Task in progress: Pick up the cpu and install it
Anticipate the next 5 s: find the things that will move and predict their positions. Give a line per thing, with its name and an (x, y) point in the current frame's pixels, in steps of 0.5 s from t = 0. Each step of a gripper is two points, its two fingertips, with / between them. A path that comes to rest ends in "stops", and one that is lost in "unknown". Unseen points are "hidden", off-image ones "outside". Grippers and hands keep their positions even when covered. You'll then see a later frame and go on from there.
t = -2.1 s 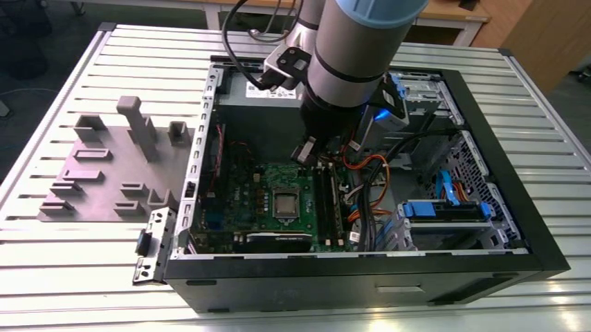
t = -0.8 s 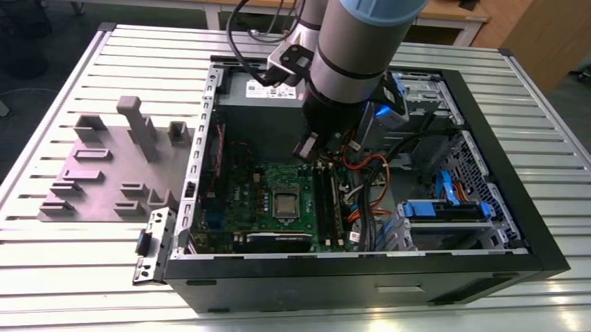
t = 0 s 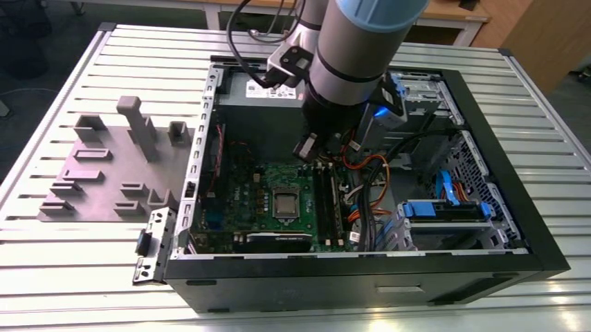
gripper: (314, 156)/(314, 156) (314, 156)/(314, 156) (313, 155)/(313, 155) (310, 155)/(310, 155) (310, 156)/(310, 156) (310, 159)/(310, 159) (310, 161)/(310, 162) (311, 164)/(310, 164) (311, 168)/(311, 168) stops

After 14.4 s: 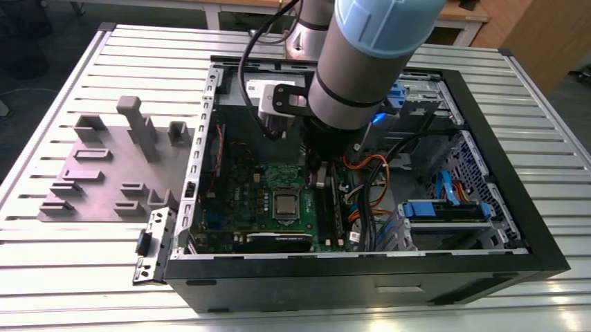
gripper: (311, 178)/(311, 179) (311, 181)/(311, 182) (311, 183)/(311, 184) (311, 185)/(311, 185) (311, 188)/(311, 188) (311, 191)/(311, 192) (311, 194)/(311, 195) (311, 196)/(311, 196) (311, 197)/(311, 198) (311, 200)/(311, 200) (311, 204)/(311, 204)

